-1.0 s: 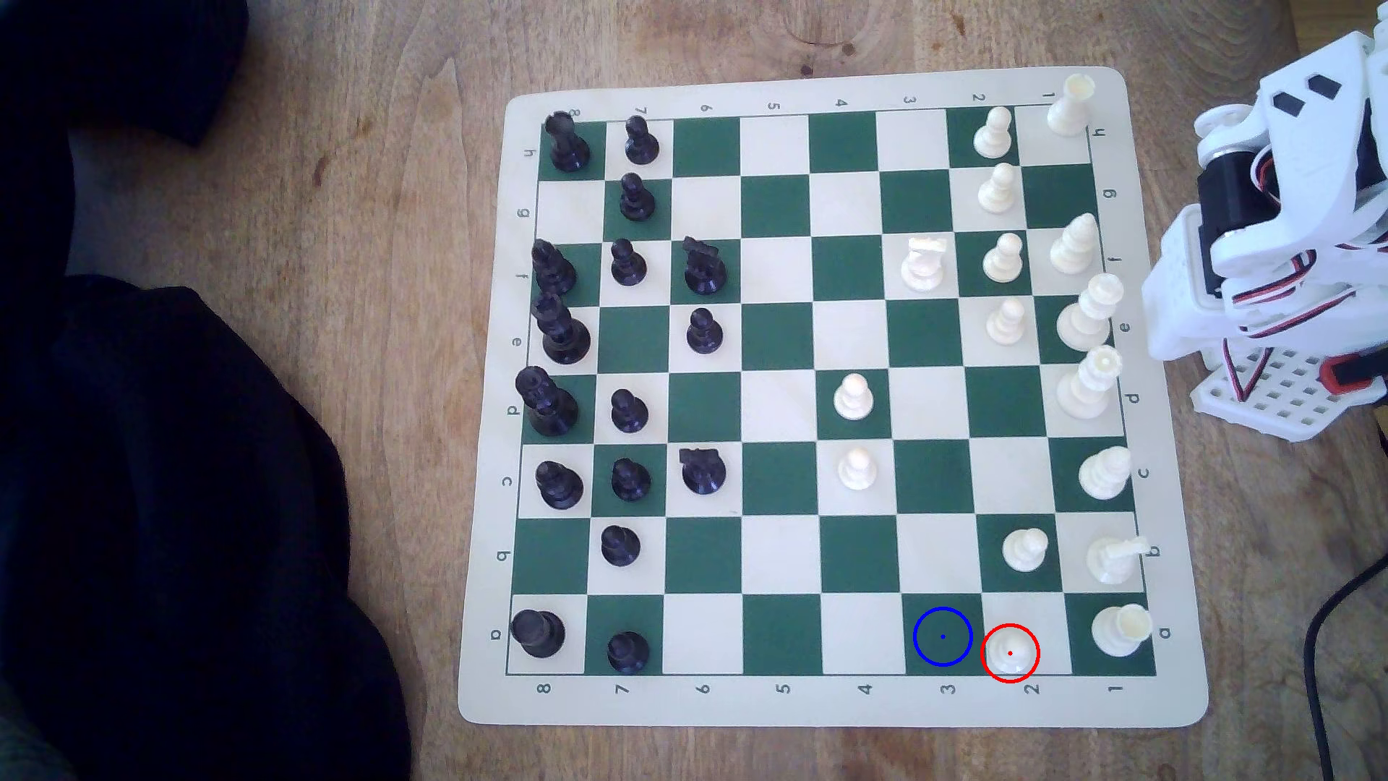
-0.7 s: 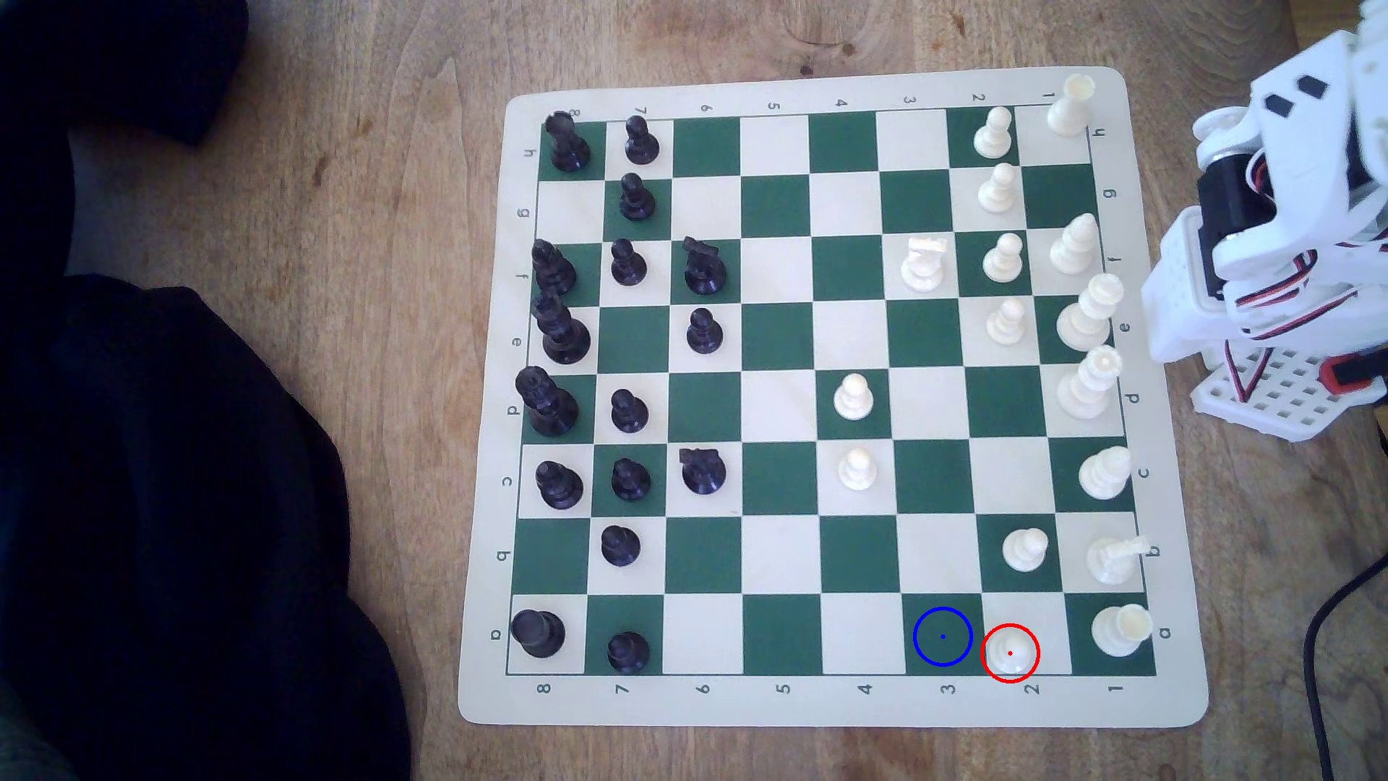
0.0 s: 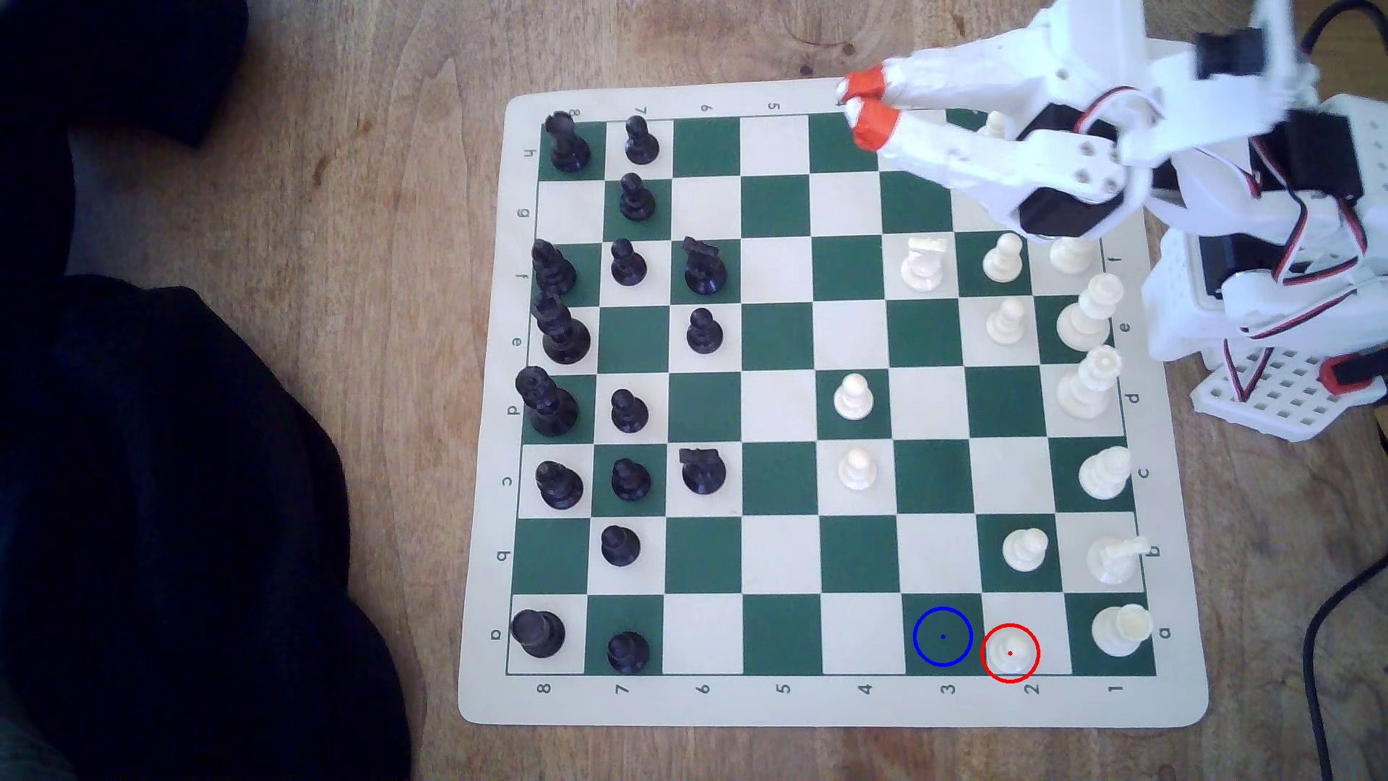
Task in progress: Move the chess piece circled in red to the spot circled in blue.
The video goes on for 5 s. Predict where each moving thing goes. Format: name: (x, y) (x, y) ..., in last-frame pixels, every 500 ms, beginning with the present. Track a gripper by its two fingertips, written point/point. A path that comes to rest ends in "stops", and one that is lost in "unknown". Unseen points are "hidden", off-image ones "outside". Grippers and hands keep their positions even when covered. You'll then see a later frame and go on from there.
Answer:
gripper: (854, 89)/(854, 90) (889, 272)/(889, 273) (972, 528)/(992, 546) (1013, 597)/(1047, 619) (999, 630)/(1041, 658) (990, 638)/(1027, 663) (984, 653)/(1015, 674) (988, 658)/(1016, 676) (1000, 643)/(1013, 651) (934, 652)/(946, 661) (916, 632)/(927, 642)

